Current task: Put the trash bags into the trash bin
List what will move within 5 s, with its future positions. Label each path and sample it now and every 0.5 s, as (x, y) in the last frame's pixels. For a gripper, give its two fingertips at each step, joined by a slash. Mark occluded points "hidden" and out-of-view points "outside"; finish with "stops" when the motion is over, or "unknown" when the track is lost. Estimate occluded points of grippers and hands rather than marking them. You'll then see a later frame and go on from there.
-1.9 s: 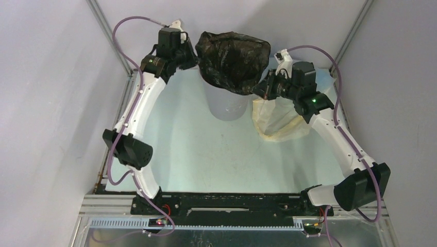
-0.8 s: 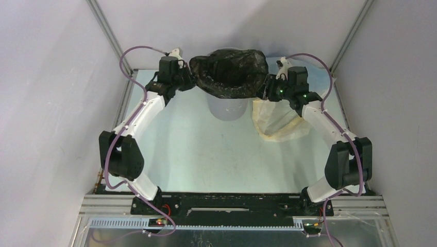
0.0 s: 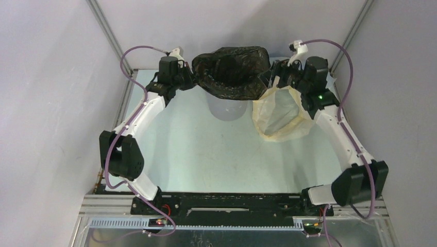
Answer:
black trash bag: (232, 73) (231, 69) (230, 68) (230, 71) (229, 79) (223, 101) (217, 119) (217, 121) (217, 122) (219, 123) (221, 121)
translucent white trash bin: (229, 83) (229, 83) (229, 83) (230, 85) (230, 90) (223, 105) (220, 123) (220, 127) stops
robot's left gripper: (198, 80)/(198, 80) (198, 76)/(198, 76) (201, 77)/(201, 77) (203, 78)/(203, 78) (206, 78)/(206, 78) (208, 82)/(208, 82) (207, 90)/(207, 90) (206, 91)/(206, 91) (205, 88)/(205, 88) stops
robot's right gripper: (259, 75)/(273, 71) (262, 54)/(263, 54) (258, 59)/(264, 60) (256, 62)/(263, 65) (256, 74)/(262, 76) (249, 94)/(255, 96) (248, 101)/(255, 102) (255, 100)/(265, 97) (236, 112)/(246, 100) (239, 122)/(247, 112) (249, 113)/(251, 112)

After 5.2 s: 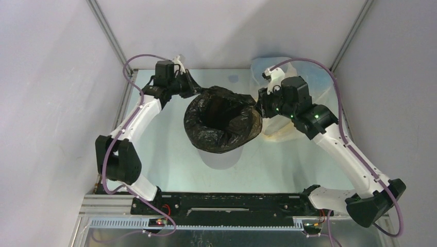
robot's left gripper: (204, 90)/(204, 90) (204, 92)/(204, 92) (203, 99)/(203, 99) (196, 102)/(201, 100) (175, 111)/(187, 106) (174, 133)/(182, 128) (186, 137)/(190, 131) (185, 137)/(186, 131) (189, 136)/(189, 130) (187, 132)/(186, 128) (189, 132)/(188, 128)
robot's right gripper: (254, 107)/(259, 105) (253, 106)/(254, 105) (250, 117)/(251, 117) (253, 116)/(264, 114) (264, 124)/(276, 124) (258, 135)/(264, 138) (253, 136)/(254, 136) stops

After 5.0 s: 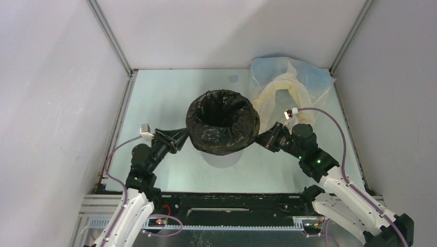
robot's left gripper: (189, 132)/(188, 128) (189, 130)/(189, 130) (187, 134)/(187, 134) (184, 139)/(185, 137) (174, 135)/(177, 131) (178, 134)/(182, 131) (184, 136)/(188, 134) (187, 134)/(191, 132) (189, 134)/(192, 132) (189, 132)/(192, 129) (185, 128)/(189, 126)
robot's right gripper: (252, 138)/(252, 138) (251, 140)/(251, 140) (251, 144)/(251, 144) (252, 140)/(257, 141) (268, 125)/(273, 125) (239, 120)/(239, 120) (221, 130)/(221, 130) (224, 140)/(224, 140) (226, 147)/(226, 147) (227, 154)/(227, 154) (227, 158)/(227, 158)

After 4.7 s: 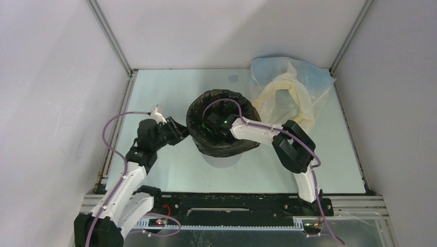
robot's left gripper: (188, 131)/(192, 129) (182, 127)/(186, 125) (173, 123)/(178, 121) (172, 116)/(182, 112) (184, 114)/(191, 112) (187, 113)/(193, 111) (186, 113)/(193, 111) (185, 114)/(192, 112) (172, 109)/(186, 107) (181, 109)/(194, 107) (185, 109)/(196, 108)
robot's right gripper: (227, 156)/(227, 156) (227, 158)/(227, 158) (227, 158)/(227, 158) (228, 153)/(228, 153) (234, 149)/(234, 149) (226, 153)/(226, 153) (231, 144)/(231, 144) (227, 126)/(227, 125) (231, 114)/(252, 103) (251, 115)/(273, 107) (256, 116)/(279, 109)

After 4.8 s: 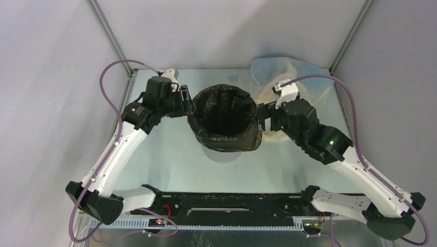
black trash bag: (224, 119) (223, 117) (220, 114) (211, 105) (207, 93) (217, 94) (220, 96) stops
translucent white trash bin: (223, 123) (221, 122) (219, 119) (210, 111) (207, 99) (215, 100) (218, 102) stops
robot's left gripper: (183, 109)/(195, 107) (185, 111)/(193, 110) (189, 106)/(189, 106) (177, 99)/(177, 99) (176, 89)/(176, 89) (189, 88)/(189, 88) (171, 90)/(189, 82) (141, 110)/(159, 100) (139, 122)/(157, 111) stops
robot's right gripper: (256, 115)/(279, 108) (258, 119)/(281, 112) (259, 120)/(282, 113) (263, 122)/(285, 117) (266, 123)/(288, 119) (277, 119)/(299, 120) (283, 119)/(305, 120) (287, 122)/(307, 122) (288, 123)/(309, 123) (290, 121)/(309, 123) (290, 118)/(309, 119)

